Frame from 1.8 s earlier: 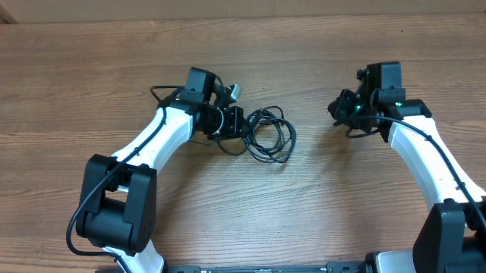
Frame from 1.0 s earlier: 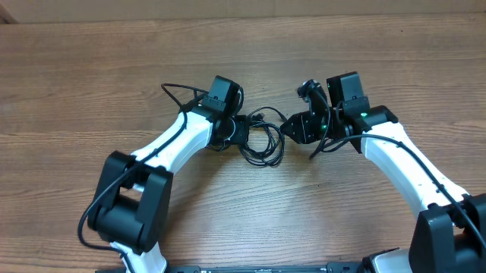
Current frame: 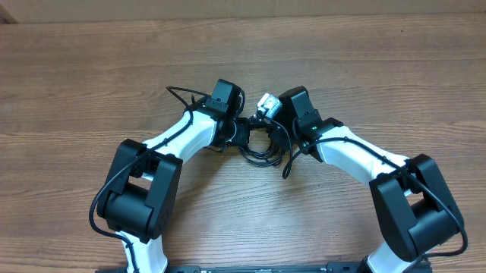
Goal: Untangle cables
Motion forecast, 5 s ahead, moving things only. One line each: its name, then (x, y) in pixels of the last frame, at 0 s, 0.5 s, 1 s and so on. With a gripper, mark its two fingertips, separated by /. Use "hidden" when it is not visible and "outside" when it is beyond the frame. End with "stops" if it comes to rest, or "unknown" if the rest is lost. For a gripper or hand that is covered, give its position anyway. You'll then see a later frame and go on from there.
black cable bundle: (263, 141) (262, 143) (254, 128) (249, 114) (260, 124) (260, 134) (260, 145) (260, 145) (258, 146) (253, 143) (248, 136)
robot's left gripper: (242, 138)/(242, 138) (243, 139)/(243, 139) (232, 130)/(232, 130) (229, 109)/(229, 109) (247, 114)/(248, 114) (249, 125)/(249, 125) (248, 132)/(248, 133) (250, 130)/(250, 131) (245, 134)/(246, 134) (244, 139)/(244, 139) (238, 131)/(238, 131)
robot's right gripper: (271, 128)/(279, 119) (272, 130)/(272, 130) (265, 119)/(265, 119) (285, 119)/(290, 116) (268, 125)/(277, 118) (282, 131)/(290, 125) (275, 142)/(283, 135) (270, 142)/(278, 135) (273, 143)/(278, 139) (275, 150)/(277, 148) (277, 160)/(277, 160)

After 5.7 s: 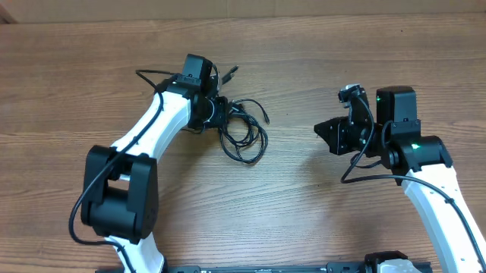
black cable bundle: (241, 126) (244, 124) (248, 128) (253, 136) (251, 142) (249, 142) (250, 137) (272, 130) (220, 130) (228, 130) (233, 130)
robot's left gripper: (224, 120)/(224, 120) (228, 114)/(228, 114) (236, 120)/(236, 120) (244, 126)/(244, 126) (243, 131)/(243, 131) (242, 138)/(242, 138) (234, 131)/(234, 131) (245, 121)/(245, 121) (198, 113)/(198, 113) (209, 115)/(209, 116) (215, 117)/(215, 117)
robot's right gripper: (317, 128)/(318, 128) (276, 136)/(287, 128) (271, 138)/(284, 129) (260, 145)/(270, 136) (263, 151)/(273, 141) (270, 145)/(270, 145) (271, 145)/(271, 145) (299, 122)/(299, 122) (338, 116)/(341, 115) (268, 138)/(281, 125) (266, 138)/(282, 127)

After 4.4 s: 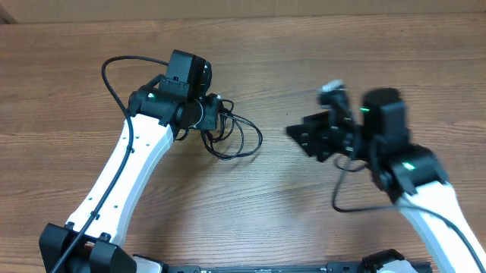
black cable bundle: (227, 130) (231, 130) (243, 127) (254, 102) (245, 130) (236, 158) (228, 157) (226, 155) (225, 157) (228, 160) (232, 160)
robot's left gripper: (206, 115)/(207, 115) (212, 116)/(212, 116) (230, 120)/(230, 120) (218, 118)/(218, 119) (208, 104)/(208, 104) (199, 121)/(229, 107) (183, 129)/(217, 112) (181, 151)/(209, 128) (210, 117)/(227, 107) (215, 124)/(232, 121) (234, 127)/(234, 127)
robot's right gripper: (284, 132)/(298, 122) (265, 140)/(279, 129) (269, 119)/(295, 110) (336, 100)/(360, 112) (338, 107)/(367, 123) (332, 104)/(362, 114) (331, 113)/(361, 123) (331, 117)/(360, 128) (330, 121)/(360, 133) stops

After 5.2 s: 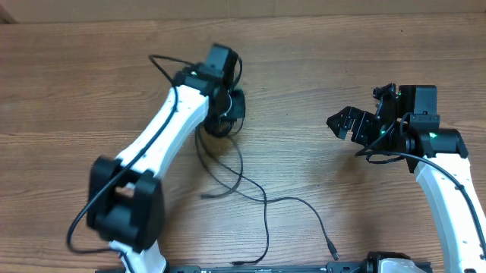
black cable bundle: (234, 159) (231, 160) (229, 161) (235, 159) (244, 160) (246, 166) (246, 164) stops
robot's left gripper: (235, 113)/(235, 113) (227, 112)/(227, 112) (225, 120)/(225, 120) (221, 117)/(222, 117) (228, 106)/(228, 106) (233, 93)/(233, 93) (202, 115)/(229, 84) (226, 133)/(236, 118) (215, 149)/(223, 129) (217, 156)/(224, 140) (221, 147)/(221, 146)
robot's right gripper: (330, 122)/(360, 133) (330, 122)/(360, 133) (330, 122)/(360, 133) (330, 122)/(360, 133) (330, 122)/(360, 133) (330, 121)/(360, 132) (328, 122)/(357, 133) (326, 127)/(354, 139) (325, 128)/(354, 139) (325, 130)/(353, 142) (325, 134)/(353, 146)

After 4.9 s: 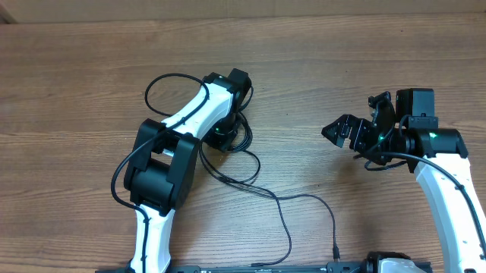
black cable bundle: (247, 165) (252, 149) (260, 140) (262, 133) (267, 141) (272, 140) (270, 142) (268, 142) (268, 138) (269, 129) (274, 132)
robot's left gripper: (221, 147)/(221, 147) (224, 120)/(224, 120) (234, 111)/(234, 111) (236, 102)/(237, 102) (247, 106)/(247, 106) (257, 106)/(257, 105) (234, 91)/(234, 91) (194, 77)/(194, 77) (207, 68)/(208, 68) (196, 22)/(196, 22) (184, 40)/(184, 39)
robot's right gripper: (325, 133)/(353, 145) (325, 132)/(352, 150) (324, 127)/(348, 147) (303, 127)/(326, 144) (277, 118)/(299, 140) (276, 120)/(277, 121) (281, 129)/(281, 129) (291, 136)/(291, 136) (295, 135)/(295, 135) (303, 140)/(303, 140) (309, 142)/(309, 142)

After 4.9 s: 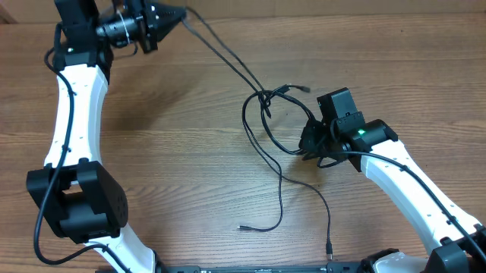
black cable bundle: (270, 126) (291, 155) (291, 155) (291, 155) (291, 155) (289, 152) (287, 150) (281, 148) (281, 141) (282, 137) (277, 133)
robot's left gripper: (183, 18)/(183, 18) (186, 94)/(204, 62) (240, 103)/(260, 96) (266, 117)/(277, 109) (282, 124)/(284, 121) (291, 102)/(292, 101) (237, 70)/(237, 70) (218, 106)/(233, 79) (228, 108)/(241, 94) (250, 115)/(271, 117) (249, 104)/(250, 104)
robot's right gripper: (308, 141)/(308, 141) (310, 142)/(310, 142) (310, 142)/(310, 142) (309, 141)/(309, 141) (309, 141)/(309, 141) (308, 142)/(308, 142) (308, 143)/(308, 143) (290, 131)/(290, 131) (286, 107)/(286, 107) (283, 107)/(283, 107) (283, 105)/(283, 105)

